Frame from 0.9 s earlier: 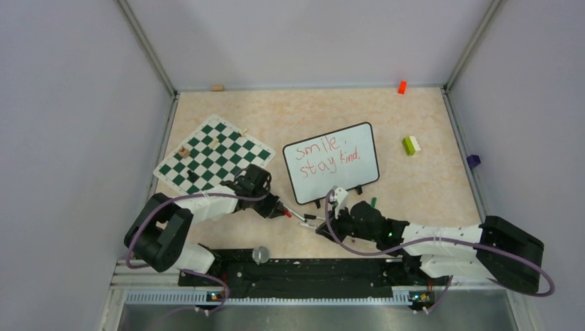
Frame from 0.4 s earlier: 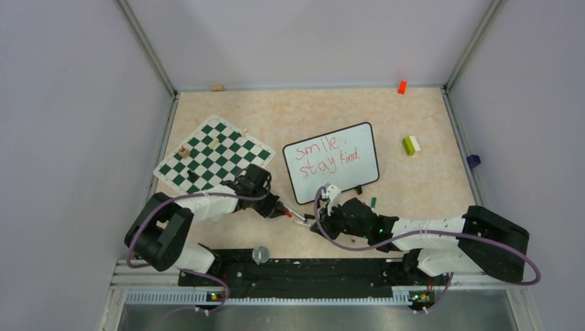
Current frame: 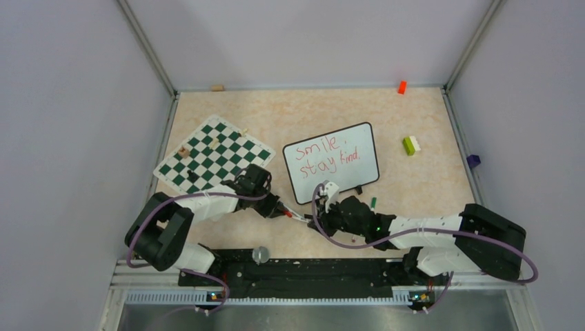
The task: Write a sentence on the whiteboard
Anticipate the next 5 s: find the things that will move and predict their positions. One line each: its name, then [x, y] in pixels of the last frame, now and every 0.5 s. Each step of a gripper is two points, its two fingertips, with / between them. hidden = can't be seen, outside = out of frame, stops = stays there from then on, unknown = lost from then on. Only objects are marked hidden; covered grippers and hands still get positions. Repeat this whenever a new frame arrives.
white marker with red tip: [304, 222] [304, 221] [303, 220] [303, 220] [303, 220] [303, 220] [304, 221] [304, 220] [302, 219] [303, 212] [298, 201]
red marker cap: [287, 213] [287, 213] [289, 213] [289, 213] [289, 213] [289, 213] [289, 213] [289, 213] [287, 212] [290, 203] [286, 192]
robot's left gripper: [284, 213]/[286, 211] [284, 213]/[286, 211] [286, 213]/[288, 211] [286, 213]/[287, 211] [286, 213]/[287, 211] [286, 213]/[287, 211] [286, 213]/[287, 211] [286, 213]/[287, 211] [285, 213]/[286, 211] [288, 204]/[289, 201] [289, 194]/[289, 191]
robot's right gripper: [308, 223]/[309, 222] [309, 222]/[310, 221] [309, 223]/[310, 222] [310, 223]/[311, 221] [310, 223]/[311, 221] [310, 223]/[311, 222] [310, 223]/[311, 222] [308, 222]/[310, 221] [306, 221]/[307, 220] [305, 210]/[306, 209] [299, 200]/[301, 199]

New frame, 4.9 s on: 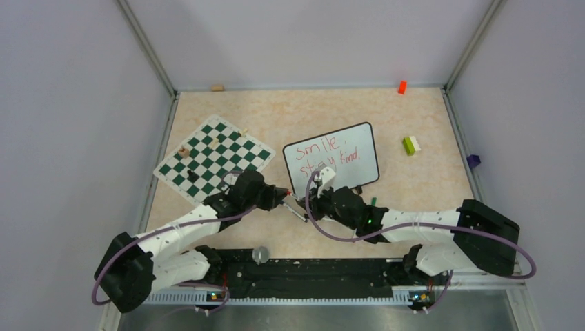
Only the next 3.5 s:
white marker with red tip: [299, 201] [293, 203] [283, 208] [275, 215] stops
red marker cap: [287, 192] [281, 193] hidden [262, 204] stops
robot's left gripper: [287, 194]/[288, 191] [289, 198]/[289, 195] [268, 202]/[269, 200] [251, 201]/[272, 190] [236, 178]/[262, 177] [196, 176]/[222, 168] [196, 164]/[220, 158] [194, 161]/[219, 154]
robot's right gripper: [299, 200]/[300, 199] [291, 205]/[303, 196] [303, 198]/[320, 187] [368, 179]/[389, 180] [385, 174]/[414, 176] [407, 166]/[434, 172] [392, 159]/[419, 162] [396, 154]/[423, 159]

